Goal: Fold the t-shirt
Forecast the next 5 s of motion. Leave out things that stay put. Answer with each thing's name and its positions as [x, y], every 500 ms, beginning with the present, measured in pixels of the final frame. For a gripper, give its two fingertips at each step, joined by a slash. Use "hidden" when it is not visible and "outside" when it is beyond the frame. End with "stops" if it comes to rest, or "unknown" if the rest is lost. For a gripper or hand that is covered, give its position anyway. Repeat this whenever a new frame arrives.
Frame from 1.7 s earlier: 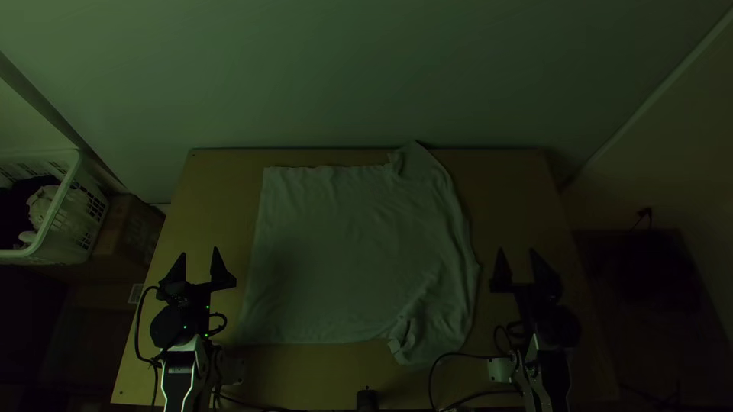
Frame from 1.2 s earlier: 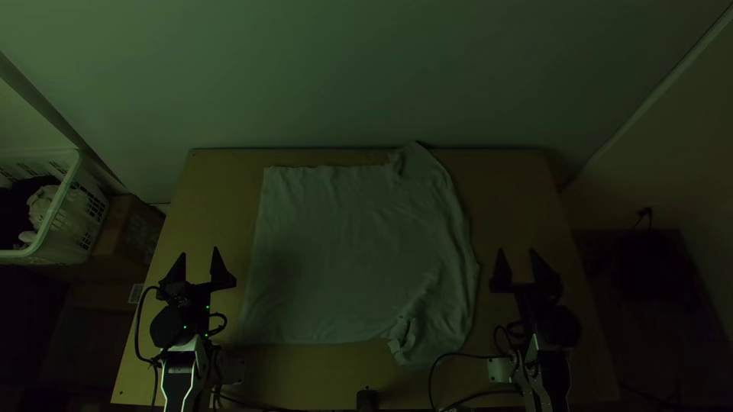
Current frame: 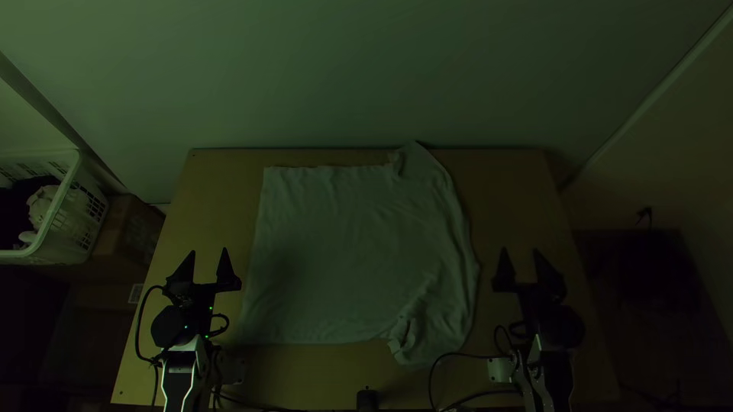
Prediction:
robot's left gripper: [194, 251]/[230, 248] [184, 235]/[222, 233] [177, 189]/[217, 186] [196, 153]/[232, 151] [215, 144]/[249, 142] [232, 152]/[262, 150] [242, 163]/[270, 161] [247, 166]/[273, 165] [253, 169]/[279, 169] stops
robot's right gripper: [502, 246]/[535, 248] [515, 220]/[551, 222] [513, 175]/[550, 179] [479, 146]/[513, 148] [457, 140]/[487, 145] [437, 144]/[464, 150] [431, 149]/[456, 156] [429, 152]/[454, 159] [429, 150]/[453, 157] [429, 158]/[453, 164] [429, 160]/[453, 166]

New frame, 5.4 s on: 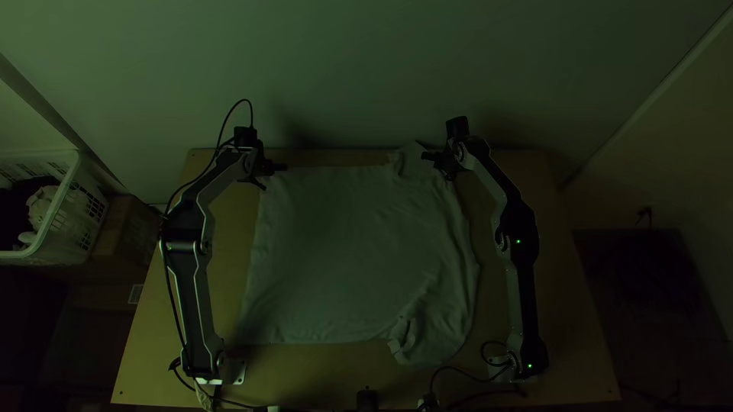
light grey t-shirt: [361, 255] [361, 254] [360, 250] [360, 250] [360, 254] [360, 261] [360, 266] stops
robot's left gripper: [253, 168]/[279, 168] [246, 168]/[272, 167] [244, 153]/[270, 152] [242, 157]/[269, 155] [238, 168]/[265, 165] [233, 177]/[261, 174] [230, 194]/[259, 191] [230, 210]/[259, 207] [232, 216]/[260, 214] [226, 215]/[256, 213] [217, 231]/[249, 233]
robot's right gripper: [427, 162]/[451, 167] [435, 160]/[459, 166] [438, 152]/[463, 158] [441, 153]/[468, 158] [441, 166]/[468, 169] [443, 181]/[472, 182] [445, 200]/[474, 200] [445, 217]/[474, 217] [444, 229]/[473, 229] [455, 223]/[486, 224] [468, 237]/[502, 239]

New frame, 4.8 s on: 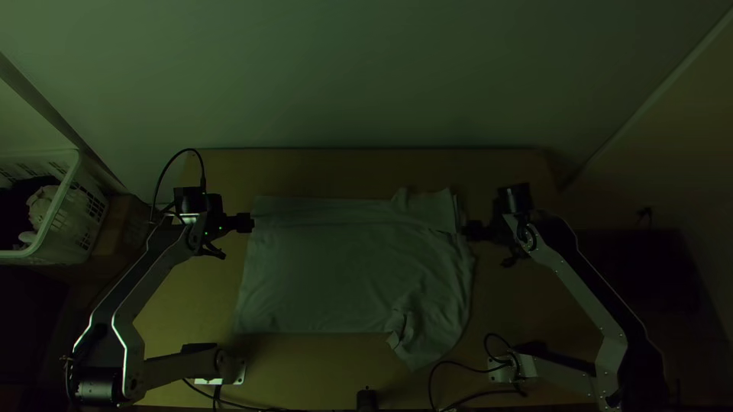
light grey t-shirt: [360, 270] [360, 270] [360, 270] [360, 270] [360, 270] [360, 270] [360, 270] [360, 270] [360, 266] [362, 259] [363, 252]
robot's left gripper: [220, 219]/[251, 218] [214, 253]/[246, 259] [216, 295]/[246, 308] [213, 315]/[240, 333] [217, 320]/[241, 340] [226, 314]/[248, 337] [228, 311]/[250, 334] [228, 311]/[250, 333] [226, 310]/[249, 330] [219, 298]/[243, 316] [218, 270]/[244, 287]
robot's right gripper: [465, 229]/[497, 230] [466, 255]/[500, 256] [455, 294]/[487, 299] [454, 304]/[486, 309] [453, 312]/[486, 317] [452, 320]/[484, 325] [446, 331]/[478, 332] [439, 334]/[471, 333] [443, 325]/[474, 325] [455, 306]/[487, 308] [457, 285]/[489, 287]

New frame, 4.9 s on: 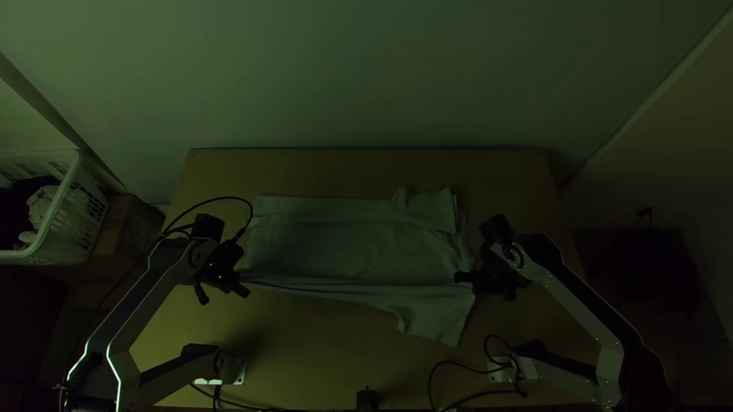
light grey t-shirt: [363, 254] [363, 244] [362, 237] [361, 231] [360, 225] [360, 225] [361, 225] [361, 225] [361, 225] [359, 225] [344, 225]
robot's left gripper: [218, 275]/[244, 293] [221, 250]/[248, 267] [226, 231]/[254, 246] [230, 212]/[257, 225] [233, 200]/[260, 212] [234, 199]/[261, 209] [232, 199]/[257, 201] [236, 210]/[254, 205] [245, 222]/[261, 215] [273, 220]/[289, 217] [278, 220]/[298, 217]
robot's right gripper: [456, 291]/[488, 292] [454, 266]/[486, 268] [451, 241]/[482, 244] [446, 221]/[476, 224] [443, 210]/[473, 214] [449, 198]/[478, 203] [466, 186]/[495, 194] [493, 158]/[525, 171] [508, 156]/[541, 171] [515, 160]/[548, 176] [513, 168]/[546, 184]

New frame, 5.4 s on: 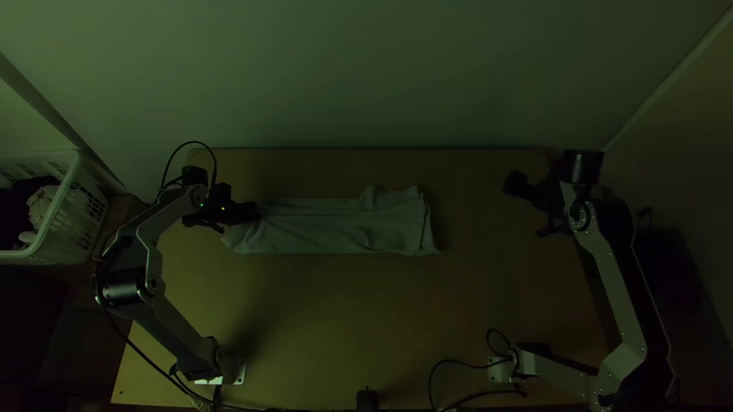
light grey t-shirt: [332, 224] [315, 223] [298, 221] [320, 222] [338, 222] stops
robot's left gripper: [248, 221]/[269, 215] [204, 217]/[231, 213] [216, 190]/[248, 196] [270, 185]/[301, 195] [324, 201]/[352, 213] [349, 200]/[377, 211] [334, 170]/[366, 172] [249, 127]/[284, 124] [162, 154]/[203, 150] [134, 206]/[178, 199] [154, 227]/[194, 221]
robot's right gripper: [505, 178]/[537, 192] [502, 187]/[533, 200] [501, 191]/[532, 205] [503, 200]/[534, 213] [503, 214]/[534, 228] [500, 221]/[531, 234] [495, 214]/[526, 225] [510, 170]/[548, 173] [532, 163]/[576, 164] [538, 188]/[582, 187] [519, 204]/[559, 203]

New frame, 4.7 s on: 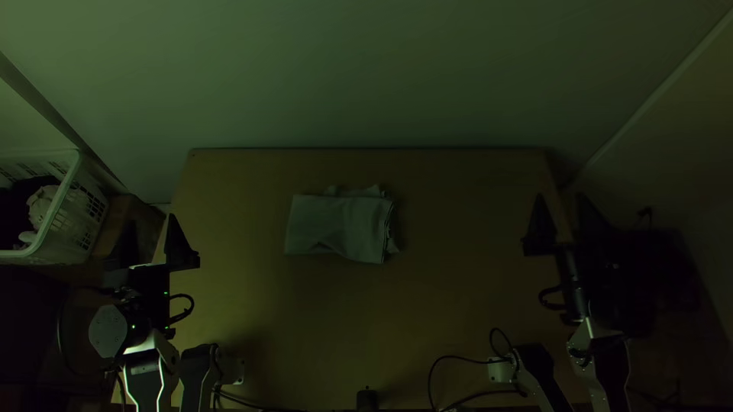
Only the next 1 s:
robot's left gripper: [135, 215]/[179, 208] [162, 237]/[202, 232] [181, 246]/[218, 242]
robot's right gripper: [536, 190]/[579, 189] [509, 213]/[547, 211] [497, 242]/[531, 240]

